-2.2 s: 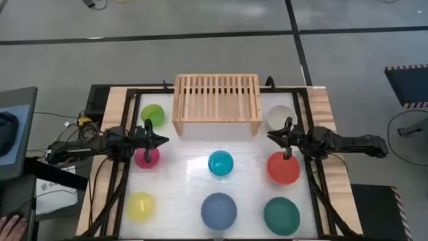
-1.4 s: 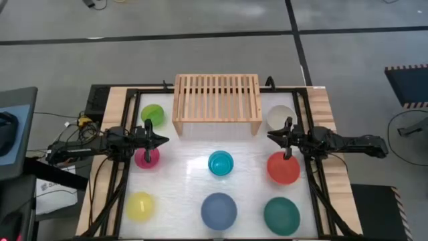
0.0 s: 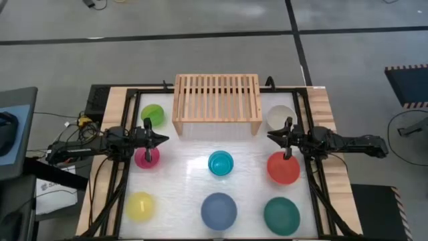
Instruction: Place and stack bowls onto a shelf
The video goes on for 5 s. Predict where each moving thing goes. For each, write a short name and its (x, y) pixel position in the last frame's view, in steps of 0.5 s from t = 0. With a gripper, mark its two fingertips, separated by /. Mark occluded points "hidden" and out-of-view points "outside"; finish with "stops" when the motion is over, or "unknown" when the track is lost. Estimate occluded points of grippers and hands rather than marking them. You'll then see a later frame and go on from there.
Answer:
lime green bowl: (153, 116) (153, 116) (153, 116) (153, 116) (153, 116) (153, 116) (152, 120) (150, 124) (150, 122) (152, 112) (158, 104)
robot's left gripper: (169, 139)/(169, 139) (162, 126)/(163, 128) (153, 103)/(159, 106) (149, 103)/(155, 105) (149, 99)/(156, 100) (146, 110)/(152, 113) (140, 120)/(145, 122) (136, 126)/(141, 128) (140, 125)/(141, 125) (140, 106)/(140, 106) (149, 97)/(149, 97)
robot's right gripper: (267, 136)/(267, 133) (282, 118)/(282, 114) (268, 116)/(269, 115) (259, 125)/(262, 120) (258, 125)/(262, 120) (257, 128)/(260, 123) (257, 131)/(260, 125) (257, 131)/(260, 125) (257, 131)/(260, 125) (256, 127)/(258, 121) (249, 125)/(251, 120)

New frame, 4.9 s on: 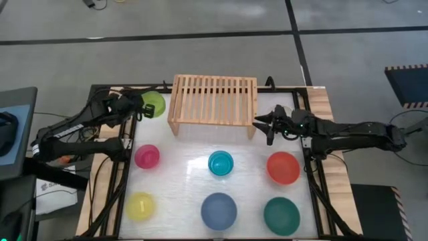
lime green bowl: (152, 104) (181, 102) (183, 98) (185, 94) (178, 95) (177, 97) (178, 99) stops
robot's left gripper: (143, 98)/(143, 98) (174, 93)/(174, 93) (183, 92)/(183, 92) (179, 87)/(179, 87) (169, 84)/(170, 84) (179, 84)/(184, 87) (164, 86)/(169, 90) (143, 127)/(148, 130) (144, 141)/(148, 146) (148, 141)/(150, 145) (149, 146)/(150, 146)
robot's right gripper: (251, 124)/(253, 119) (242, 139)/(242, 134) (240, 133)/(241, 130) (240, 137)/(240, 134) (242, 136)/(243, 130) stops

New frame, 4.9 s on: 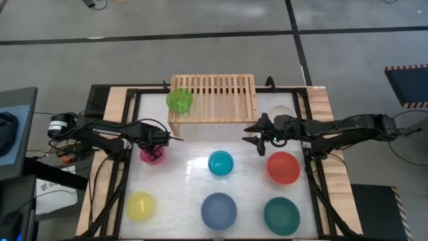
pink bowl: (152, 153) (164, 156) (172, 133) (173, 99) (176, 96) (180, 101) (182, 105) stops
robot's left gripper: (148, 145)/(149, 147) (158, 150)/(158, 150) (165, 121)/(165, 121) (163, 86)/(163, 86) (168, 86)/(168, 86) (173, 93)/(174, 94) (173, 90)/(176, 95) (186, 125)/(188, 131) (179, 131)/(181, 137) (168, 137)/(169, 142) (175, 142)/(178, 147)
robot's right gripper: (242, 139)/(243, 131) (242, 138)/(243, 130) (241, 138)/(243, 130) (241, 137)/(243, 129) (239, 130)/(241, 122) (233, 127)/(235, 119) (224, 144)/(227, 136) (227, 157)/(232, 151) (229, 157)/(234, 153) (228, 163)/(232, 161) (229, 158)/(234, 156)

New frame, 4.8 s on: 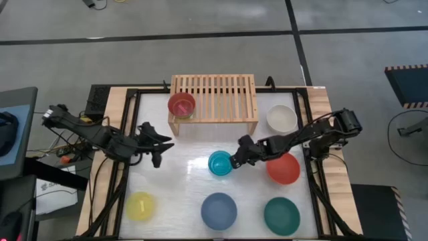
turquoise bowl: (221, 163) (224, 163) (218, 162) (212, 147) (206, 136) (205, 137) (202, 133) (193, 112) (181, 100) (184, 105) (184, 99)
robot's left gripper: (173, 139)/(175, 144) (176, 144)/(179, 148) (178, 140)/(180, 145) (184, 129)/(187, 137) (197, 124)/(201, 132) (201, 120)/(203, 124) (201, 122)/(201, 123) (187, 96)/(187, 96) (175, 87)/(175, 87) (179, 93)/(179, 93) (178, 81)/(178, 81)
robot's right gripper: (233, 158)/(237, 156) (228, 164)/(233, 160) (224, 155)/(224, 155) (214, 130)/(214, 130) (214, 125)/(214, 124) (213, 126)/(213, 125) (209, 125)/(212, 121) (208, 113)/(212, 108) (214, 108)/(218, 104) (214, 107)/(218, 103) (214, 104)/(218, 100)

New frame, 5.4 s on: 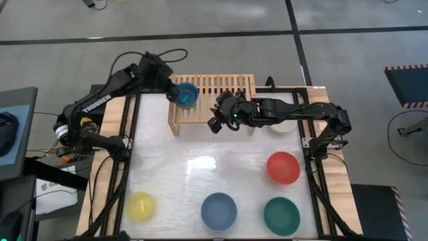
yellow bowl: (140, 206) (140, 206) (140, 206) (140, 206) (140, 206) (140, 206) (140, 206) (140, 206) (140, 206) (144, 204) (159, 170)
robot's left gripper: (171, 80)/(176, 84) (151, 110)/(155, 116) (139, 140)/(140, 147) (141, 156)/(141, 163) (146, 177)/(145, 184) (143, 184)/(142, 191) (145, 183)/(143, 190) (147, 188)/(145, 195) (147, 191)/(146, 198) (147, 195)/(147, 195) (161, 163)/(161, 163)
robot's right gripper: (210, 110)/(214, 107) (194, 144)/(197, 140) (174, 174)/(177, 171) (172, 178)/(178, 173) (190, 173)/(196, 167) (194, 171)/(200, 165) (196, 175)/(203, 169) (196, 176)/(203, 170) (197, 178)/(204, 171) (198, 178)/(204, 172) (220, 164)/(226, 158)

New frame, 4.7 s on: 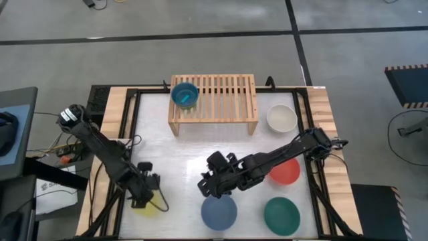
yellow bowl: (146, 202) (168, 144) (181, 102) (185, 93) stops
white bowl: (282, 118) (282, 118) (282, 118) (282, 118) (282, 118) (282, 118) (282, 118) (282, 118) (282, 118) (279, 112) (275, 103)
robot's left gripper: (151, 189)/(151, 189) (167, 129)/(167, 129) (177, 90)/(177, 90) (179, 86)/(179, 86) (177, 85)/(179, 87) (170, 70)/(177, 76) (191, 76)/(197, 83) (194, 80)/(200, 88) (195, 80)/(201, 91) (211, 78)/(216, 88) (242, 79)/(247, 89)
robot's right gripper: (204, 174)/(210, 168) (227, 157)/(232, 150) (231, 148)/(236, 141) (236, 147)/(241, 140) (240, 152)/(245, 146) (261, 137)/(267, 133) (283, 120)/(290, 120) (290, 114)/(298, 115) (292, 125)/(299, 126) (292, 123)/(293, 123) (297, 102)/(297, 102)

